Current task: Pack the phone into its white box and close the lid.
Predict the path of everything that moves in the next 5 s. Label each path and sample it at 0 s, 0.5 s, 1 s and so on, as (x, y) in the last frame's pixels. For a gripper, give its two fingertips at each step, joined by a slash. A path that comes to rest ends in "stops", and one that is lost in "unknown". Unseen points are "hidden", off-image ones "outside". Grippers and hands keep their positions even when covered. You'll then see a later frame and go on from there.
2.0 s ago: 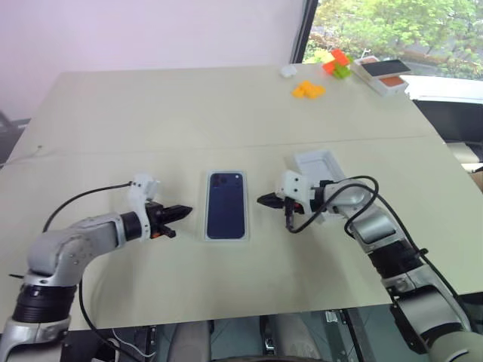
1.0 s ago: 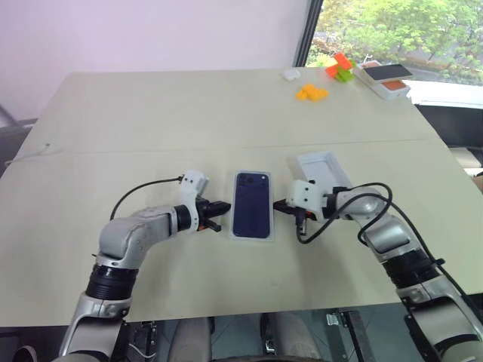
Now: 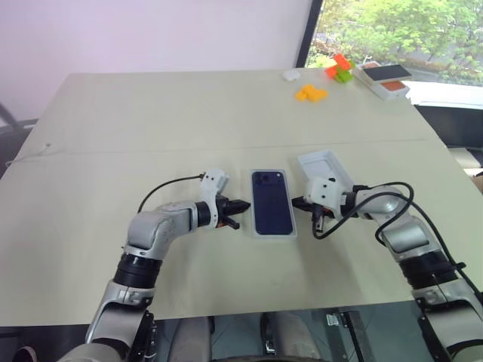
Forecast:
white box lid with phone picture: (331, 184) (331, 184) (331, 184) (331, 184) (331, 184) (331, 183) (327, 177) (295, 164) (224, 158) (235, 183) (229, 195)
left gripper: (250, 204)/(250, 206) (251, 204)/(251, 206) (240, 196)/(241, 198) (222, 189)/(231, 197) (203, 184)/(216, 199) (191, 187)/(204, 208) (190, 183)/(204, 201) (186, 180)/(201, 197) (179, 176)/(195, 193) (195, 187)/(196, 189) (201, 183)/(202, 185)
right gripper: (291, 200)/(291, 202) (292, 200)/(292, 202) (288, 189)/(288, 190) (296, 179)/(286, 189) (311, 174)/(294, 190) (316, 183)/(299, 195) (315, 183)/(310, 186) (285, 170)/(282, 172) (220, 158)/(217, 159) (229, 170)/(226, 170) (222, 188)/(218, 188)

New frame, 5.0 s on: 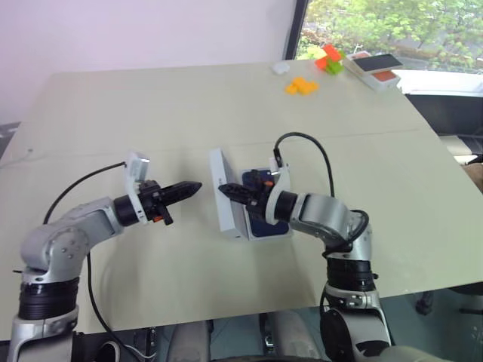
white box lid with phone picture: (229, 195) (239, 193) (245, 194) (248, 194) (258, 194) (263, 201) stops
left gripper: (201, 183)/(202, 185) (229, 193)/(229, 195) (235, 198)/(236, 199) (240, 197)/(241, 198) (252, 194)/(253, 196) (264, 195)/(265, 196) (263, 190)/(263, 192) (228, 187)/(229, 189) (220, 203)/(220, 204) (230, 212)/(231, 213) (230, 211)/(230, 213)
right gripper: (222, 188)/(218, 188) (236, 183)/(232, 182) (236, 189)/(226, 189) (260, 180)/(253, 184) (287, 175)/(279, 195) (298, 179)/(292, 204) (294, 174)/(288, 198) (291, 169)/(285, 193) (288, 176)/(287, 182) (288, 191)/(288, 193) (288, 195)/(288, 197)

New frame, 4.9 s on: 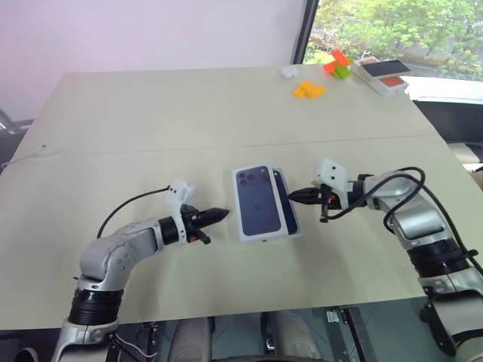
white box lid with phone picture: (260, 202) (260, 202) (266, 201) (272, 200) (277, 199) stops
left gripper: (229, 210)/(229, 212) (233, 214)/(234, 216) (241, 210)/(242, 212) (248, 207)/(249, 209) (252, 204)/(253, 206) (253, 204)/(254, 205) (253, 204)/(254, 205) (259, 198)/(260, 200) (267, 192)/(267, 193) (223, 190)/(232, 198) (168, 188)/(188, 204)
right gripper: (288, 195)/(288, 198) (287, 194)/(287, 196) (286, 194)/(286, 195) (292, 191)/(292, 192) (296, 191)/(296, 194) (298, 193)/(298, 194) (297, 197)/(297, 199) (288, 196)/(288, 198) (277, 193)/(277, 195) (288, 179)/(284, 193) (302, 161)/(293, 192)

